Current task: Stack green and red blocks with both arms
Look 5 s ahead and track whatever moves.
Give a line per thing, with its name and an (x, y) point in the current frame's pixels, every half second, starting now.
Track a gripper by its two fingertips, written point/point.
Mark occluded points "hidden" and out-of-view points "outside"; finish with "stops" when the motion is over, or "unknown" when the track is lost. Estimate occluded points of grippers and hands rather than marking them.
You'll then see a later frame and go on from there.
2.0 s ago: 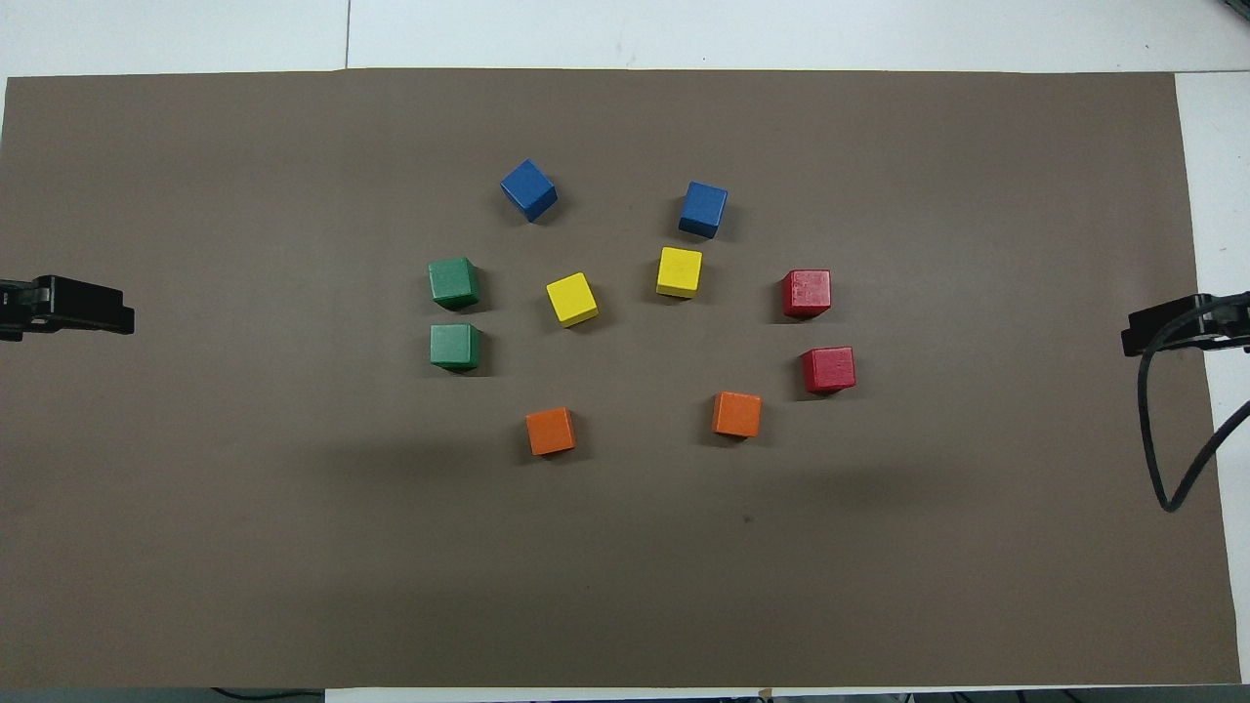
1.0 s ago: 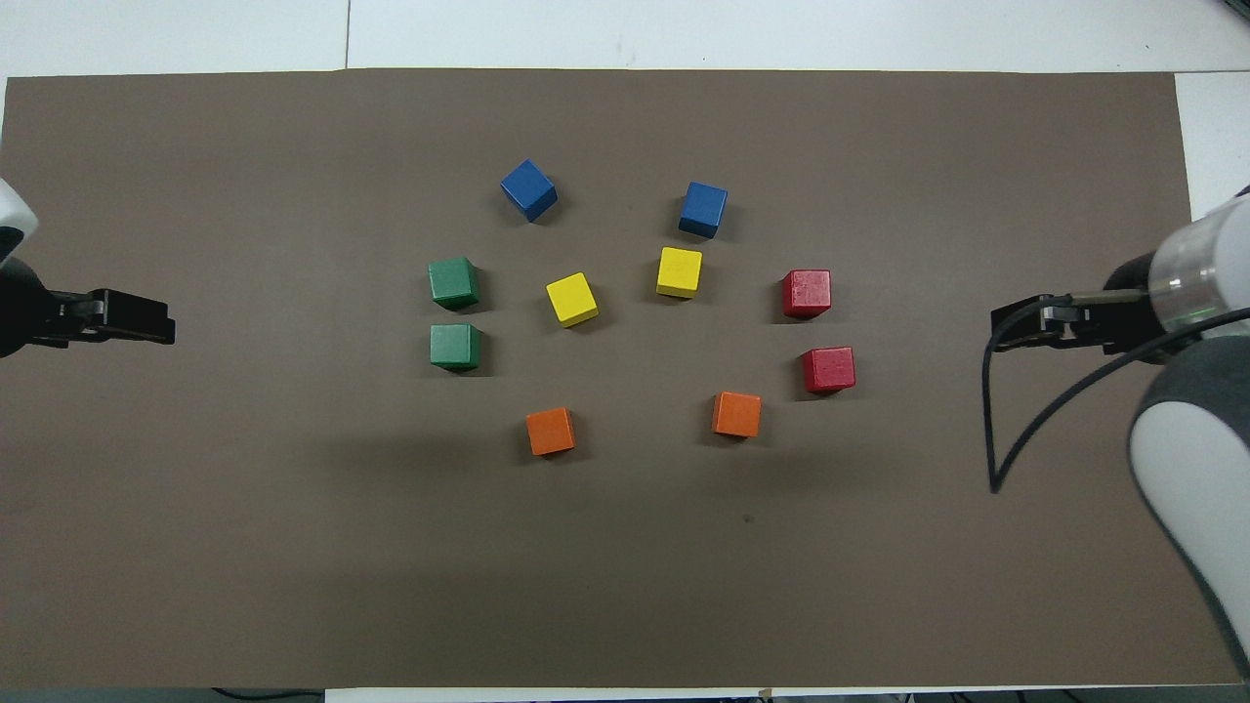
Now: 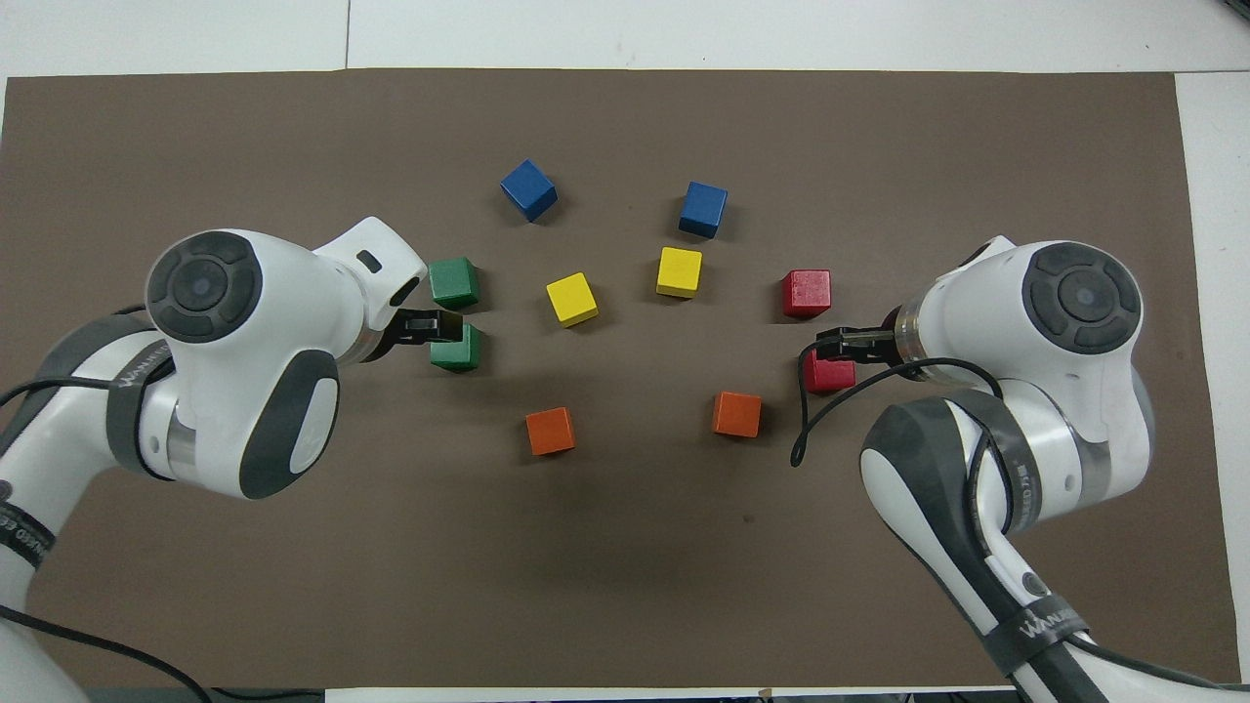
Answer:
green block: (453, 346) (453, 346) (453, 346) (453, 346) (424, 336) (347, 310) (188, 331) (171, 351) stops
red block: (828, 369) (828, 369) (828, 369) (828, 369) (850, 359) (908, 332) (1044, 311) (1030, 307) (1014, 328) (1006, 341) (1004, 344)
robot's left gripper: (443, 328)/(366, 330) (482, 329)/(411, 331) (489, 333)/(421, 335) (492, 337)/(425, 338) (485, 338)/(439, 339) (398, 302)/(357, 305) (212, 320)/(170, 322) (190, 347)/(150, 348) (192, 352)/(153, 353) (196, 345)/(130, 340) (294, 256)/(218, 267)
robot's right gripper: (911, 351)/(833, 350) (885, 344)/(812, 343) (873, 343)/(803, 342) (867, 355)/(799, 354) (847, 362)/(805, 362) (909, 333)/(867, 333) (1076, 299)/(1032, 301) (1054, 293)/(1012, 297) (1034, 317)/(994, 321) (1029, 330)/(989, 334) (1025, 334)/(986, 338)

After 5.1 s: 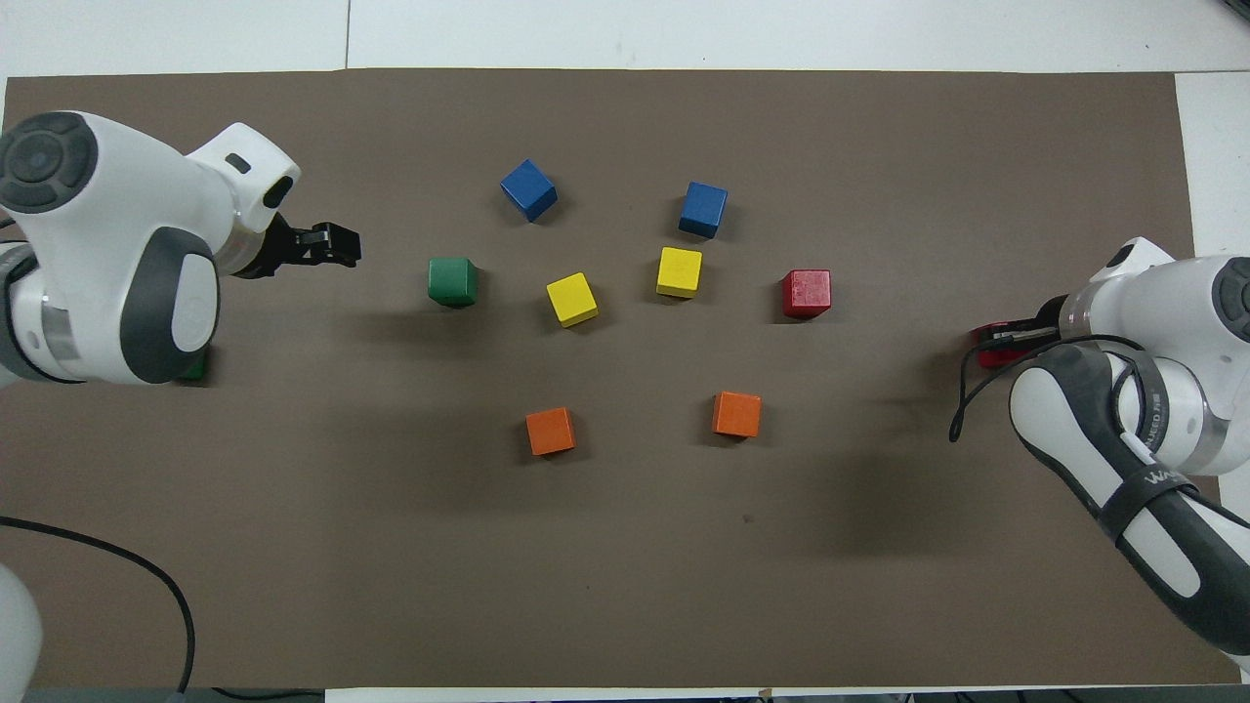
green block: (453, 283) (453, 283) (453, 283) (454, 283) (442, 276) (274, 286) (152, 309) (134, 330) (135, 342) stops
red block: (807, 293) (807, 293) (807, 293) (807, 293) (807, 293) (807, 293) (872, 284) (988, 268) (1053, 291) (1039, 309) (1029, 321)
robot's left gripper: (343, 255)/(268, 264) (455, 254)/(385, 261) (473, 257)/(407, 263) (476, 271)/(432, 273) (437, 255)/(399, 259) (249, 262)/(204, 264) (153, 313)/(109, 309) (155, 330)/(112, 325) (167, 337)/(126, 332) (170, 342)/(124, 334) (166, 340)/(92, 326)
robot's right gripper: (1025, 334)/(985, 338) (1055, 314)/(983, 322) (976, 253)/(898, 256) (858, 263)/(785, 260) (843, 295)/(775, 291) (827, 299)/(778, 295) (857, 285)/(817, 283) (1014, 261)/(968, 265) (1089, 300)/(1044, 304) (1062, 313)/(1019, 318) (1051, 324)/(1009, 329)

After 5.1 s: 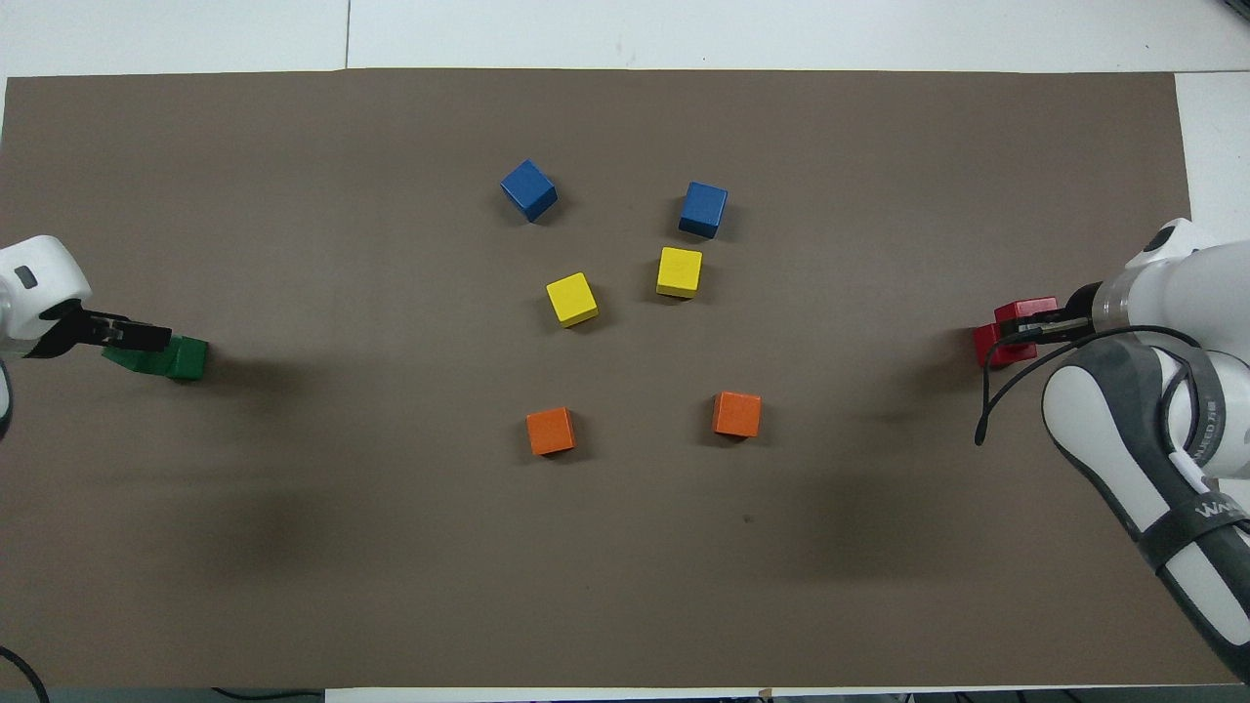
robot's left gripper: (159, 335)/(85, 322) (67, 296)/outside (37, 319)/outside (92, 322)/outside (118, 332)/(17, 342) (140, 325)/(38, 333) (129, 308)/(25, 316) (130, 310)/(26, 318) (131, 318)/(27, 327) stops
robot's right gripper: (1050, 326)/(1008, 331) (1045, 336)/(1003, 341) (1047, 341)/(1005, 346) (1049, 341)/(1007, 346) (1058, 341)/(1004, 347) (1086, 310)/(1009, 319) (1128, 295)/(1036, 307) (1178, 307)/(1077, 319) (1187, 295)/(1084, 307) (1188, 295)/(1085, 306) (1163, 293)/(1061, 306)

